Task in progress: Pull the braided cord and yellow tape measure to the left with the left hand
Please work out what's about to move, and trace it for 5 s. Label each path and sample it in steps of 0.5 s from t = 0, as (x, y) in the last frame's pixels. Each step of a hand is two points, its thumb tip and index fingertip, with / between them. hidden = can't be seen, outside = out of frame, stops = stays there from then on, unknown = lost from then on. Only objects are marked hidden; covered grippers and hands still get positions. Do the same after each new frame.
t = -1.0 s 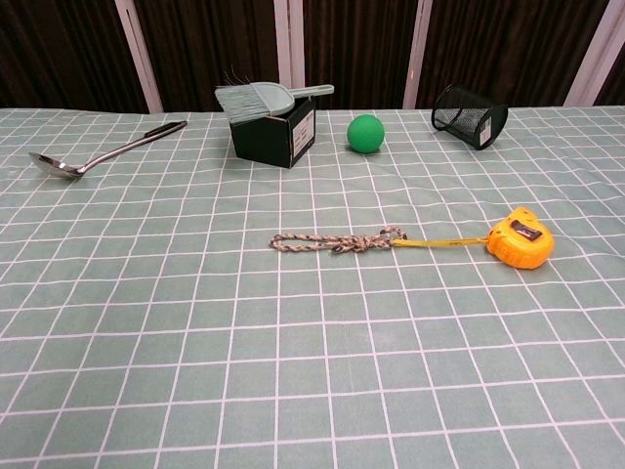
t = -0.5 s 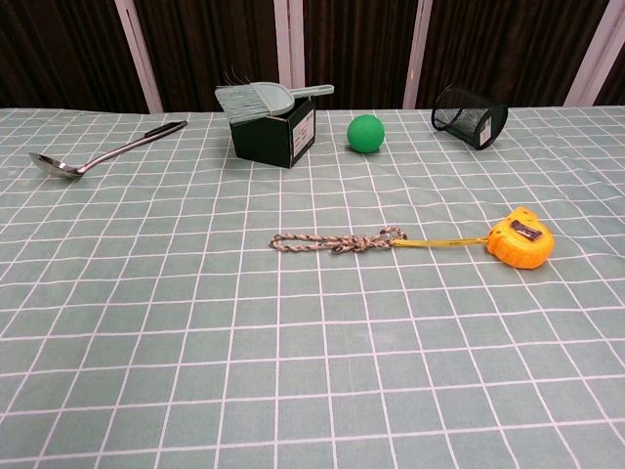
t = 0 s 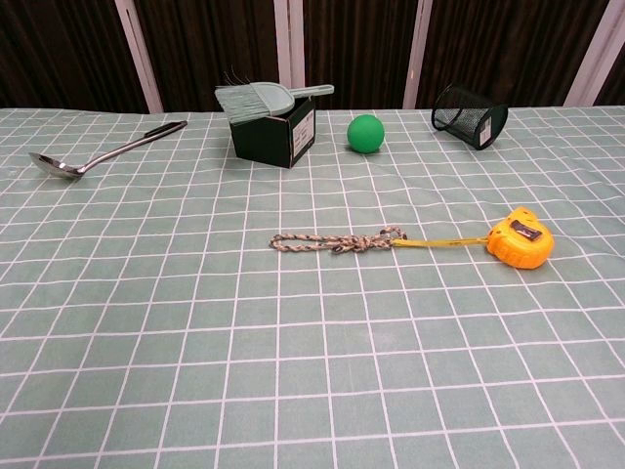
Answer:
braided cord: (340, 241) (340, 241) (340, 241) (340, 241) (340, 241) (340, 241) (340, 242) (341, 243) (342, 244) (310, 219) (221, 193)
yellow tape measure: (514, 239) (514, 239) (514, 239) (514, 239) (514, 239) (514, 239) (514, 239) (514, 239) (514, 239) (484, 239) (395, 236)
left robot hand: outside outside (122, 193)/(160, 131) (221, 220)/(240, 190) (265, 237)/(275, 222) (284, 252)/(291, 239) (293, 258)/(299, 247) (296, 257)/(300, 248) (299, 246)/(303, 240) (263, 213)/(268, 207) (167, 181)/(173, 175)

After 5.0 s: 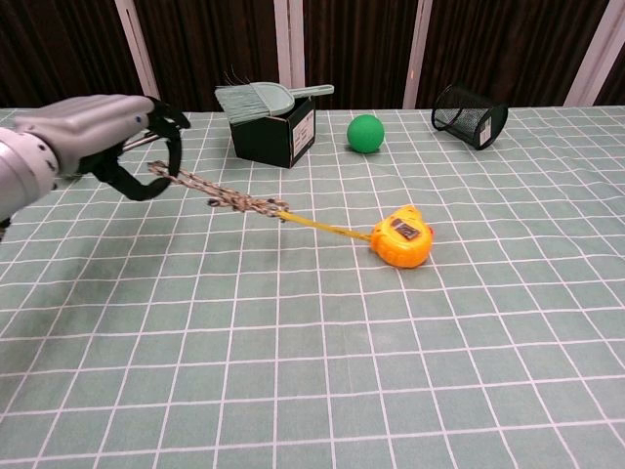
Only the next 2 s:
braided cord: (221, 193) (57, 198) (7, 226) (4, 240) (5, 241)
yellow tape measure: (395, 236) (236, 241) (122, 245) (94, 246) (94, 246)

